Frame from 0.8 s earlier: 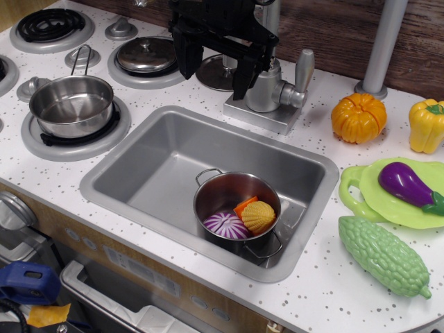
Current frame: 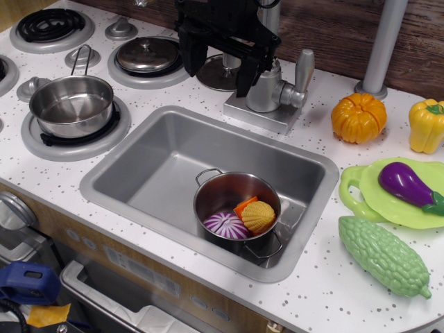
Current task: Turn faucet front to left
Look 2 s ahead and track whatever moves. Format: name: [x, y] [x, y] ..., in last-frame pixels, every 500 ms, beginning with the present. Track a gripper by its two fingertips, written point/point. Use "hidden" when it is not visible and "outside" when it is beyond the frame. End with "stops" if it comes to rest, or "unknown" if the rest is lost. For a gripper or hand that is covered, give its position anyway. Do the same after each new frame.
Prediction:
silver faucet: [255, 50] [255, 50] [253, 49] [249, 47] [247, 46]
black robot gripper: [191, 76]/[241, 97] [198, 55]/[246, 77] [196, 43]/[234, 62] [190, 35]/[217, 48] [187, 29]/[207, 40]

